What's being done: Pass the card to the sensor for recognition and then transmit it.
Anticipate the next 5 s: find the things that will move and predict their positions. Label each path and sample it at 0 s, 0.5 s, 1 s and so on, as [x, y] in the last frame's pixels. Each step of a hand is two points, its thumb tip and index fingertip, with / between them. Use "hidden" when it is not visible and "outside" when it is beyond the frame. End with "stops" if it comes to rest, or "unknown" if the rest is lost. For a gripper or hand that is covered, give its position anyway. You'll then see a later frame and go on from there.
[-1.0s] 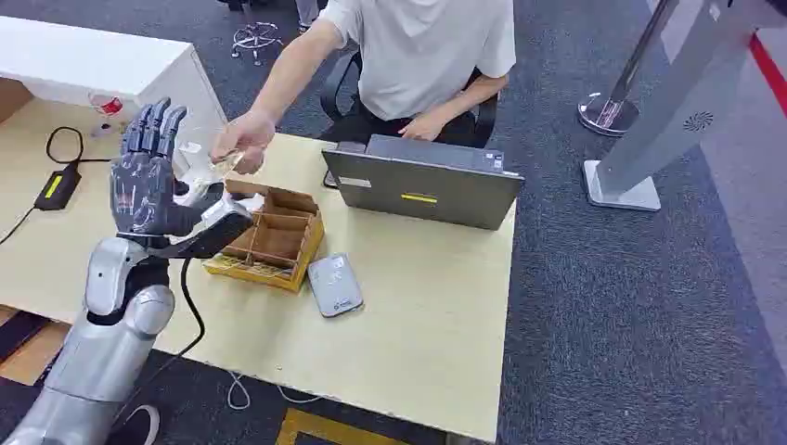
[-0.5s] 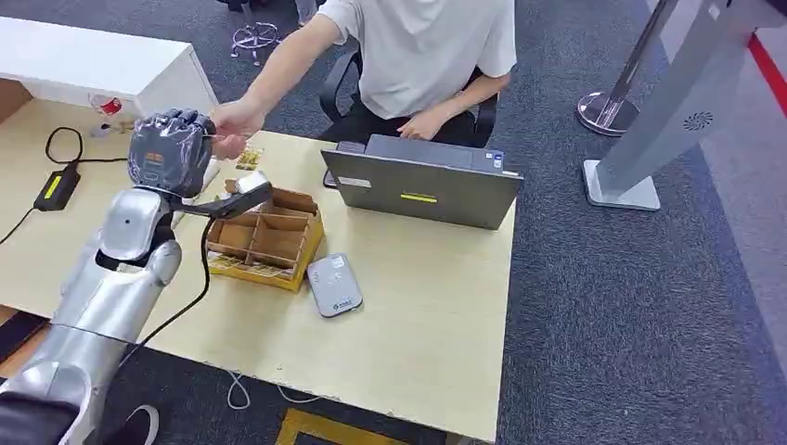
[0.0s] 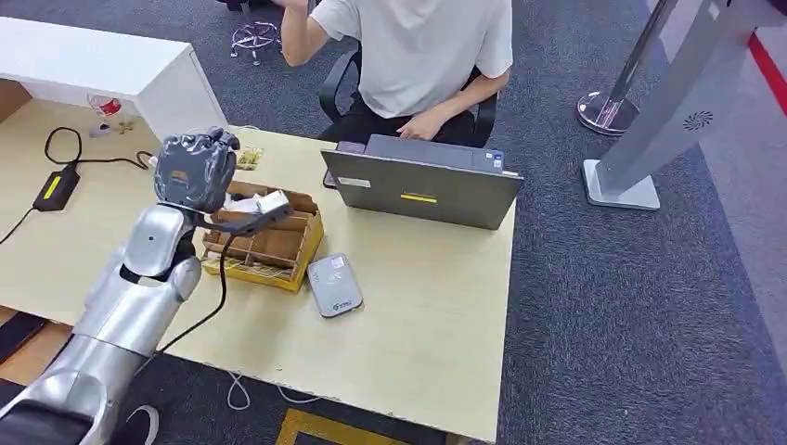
robot hand: [229, 160]/[235, 141] [314, 250]/[322, 235] [307, 254]/[314, 240] [318, 265]/[325, 252] [325, 264]/[332, 250] [302, 206]/[310, 191] [279, 148]/[288, 131] [278, 144]/[287, 112] [310, 221]/[318, 154] [305, 250]/[316, 180] [291, 268]/[305, 202]
human hand on the left: outside outside outside outside outside outside outside [267, 101]/[260, 110] [285, 133]/[273, 138] [318, 132]/[307, 139] [353, 124]/[346, 133]

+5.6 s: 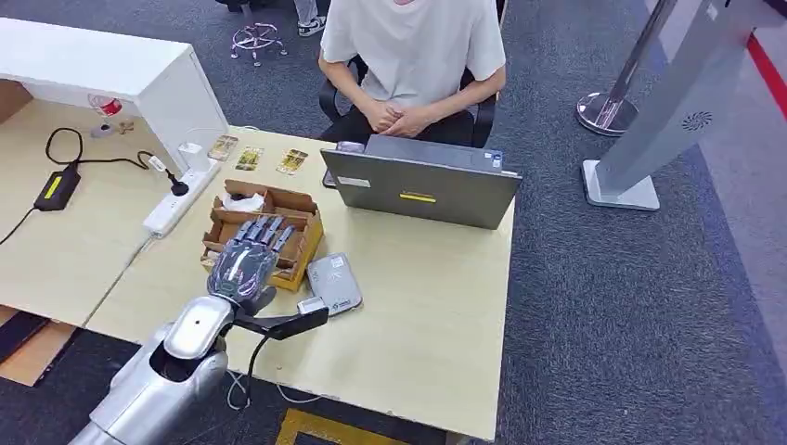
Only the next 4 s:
robot hand: [274, 289]/[291, 229] [274, 286]/[287, 226] [271, 282]/[282, 223] [264, 279]/[275, 220] [268, 266]/[274, 242] [269, 264]/[275, 248] [273, 243]/[282, 225] [247, 129]/[252, 113] [252, 116]/[259, 85]
human hand on the left: [396, 114]/[392, 127] [397, 113]/[393, 126] [397, 112]/[393, 125] [397, 111]/[393, 123] [397, 112]/[393, 124] [397, 112]/[393, 124] [395, 125]/[393, 134] [374, 130]/[368, 143] [371, 130]/[366, 143]
human hand on the right: [387, 117]/[379, 133] [387, 115]/[379, 132] [387, 114]/[378, 131] [387, 113]/[378, 130] [387, 113]/[378, 130] [387, 113]/[378, 130] [389, 91]/[380, 106] [305, 76]/[287, 102] [257, 101]/[263, 109]

